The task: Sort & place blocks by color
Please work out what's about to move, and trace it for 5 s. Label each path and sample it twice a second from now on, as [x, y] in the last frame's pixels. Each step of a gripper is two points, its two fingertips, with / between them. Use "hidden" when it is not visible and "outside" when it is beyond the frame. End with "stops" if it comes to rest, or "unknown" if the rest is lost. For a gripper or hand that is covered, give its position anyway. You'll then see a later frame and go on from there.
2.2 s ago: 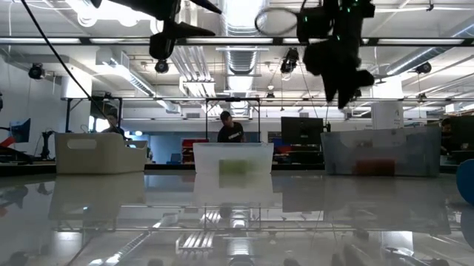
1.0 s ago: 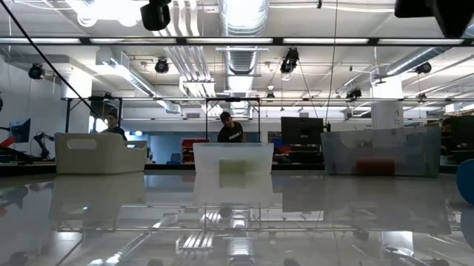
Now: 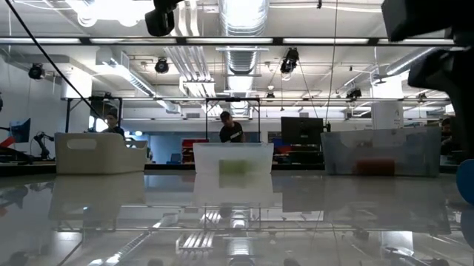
blue cylinder block: [470, 182] [469, 183] [385, 66] [326, 10] hidden hidden hidden hidden hidden hidden hidden
robot's right gripper: outside outside [366, 67]/[368, 80] [312, 2]/[313, 16] outside outside outside outside outside outside outside

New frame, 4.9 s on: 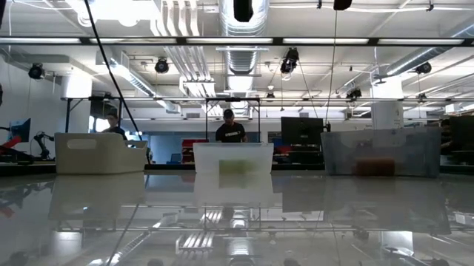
blue cylinder block: hidden hidden hidden hidden [156, 100] [117, 136] hidden hidden hidden hidden hidden
robot's left gripper: outside outside outside [273, 12]/outside [136, 107]/[143, 106] [100, 132]/[108, 133] [92, 134]/[106, 136] [147, 102]/[160, 96] [189, 43]/[196, 27] stops
robot's right gripper: outside outside outside outside outside outside outside outside/[328, 2] [384, 27]/[404, 54] outside outside

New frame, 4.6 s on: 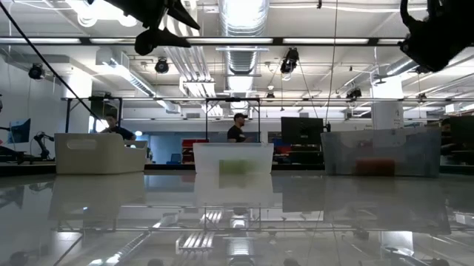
red block: hidden hidden hidden hidden [367, 81] [366, 99] [365, 117] [364, 136] [368, 148] [371, 159] [369, 166]
robot's right gripper: outside outside outside outside [363, 80]/[373, 89] [345, 93]/[348, 97] [347, 113]/[348, 116] [365, 138]/[366, 140] [378, 156]/[379, 157] [370, 159]/[370, 160] [369, 159]/[369, 161]

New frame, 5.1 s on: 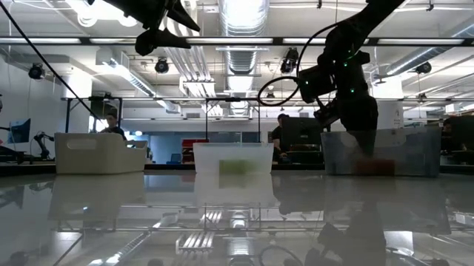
robot's left gripper: [189, 46]/[197, 31] [189, 46]/[197, 31] outside outside outside outside outside outside outside outside outside
robot's right gripper: [369, 159]/[369, 161] [369, 122]/[372, 125] [369, 26]/[372, 37] outside outside outside outside outside outside outside outside

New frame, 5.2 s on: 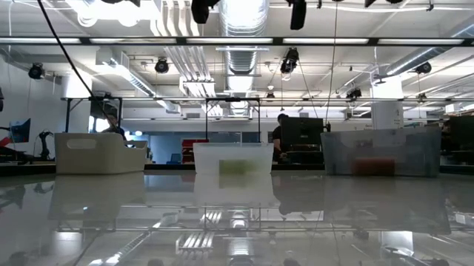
small green block: hidden hidden hidden hidden [217, 68] [210, 95] [209, 126] [209, 156] [208, 170] stops
robot's left gripper: outside outside outside outside [229, 46]/[232, 38] [206, 95]/[212, 91] [211, 130]/[217, 128] [208, 142]/[215, 141] [208, 141]/[217, 139] [218, 84]/[225, 79] [208, 21]/[207, 8]
robot's right gripper: outside outside outside outside outside/[256, 21] outside/[273, 9] outside/[274, 15] outside/[275, 18] outside/[275, 19] outside/[274, 15] outside/[279, 10]

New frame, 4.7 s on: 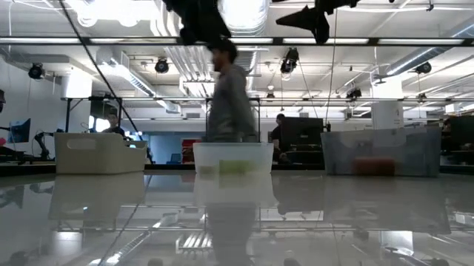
robot's left gripper: [223, 50]/[227, 42] [180, 28]/[179, 19] [145, 28]/[145, 28] [135, 36]/[135, 36] [123, 36]/[123, 36] [122, 53]/[122, 53] [126, 68]/[126, 68] [128, 81]/[128, 81] [129, 90]/[129, 90] [129, 96]/[129, 96] [129, 102]/[129, 102]
robot's right gripper: [272, 1]/[276, 21] outside/[285, 6] outside/[311, 13] [347, 1]/[342, 17] outside/[365, 11] [366, 30]/[363, 45] [364, 42]/[360, 58] [361, 47]/[359, 63] stops

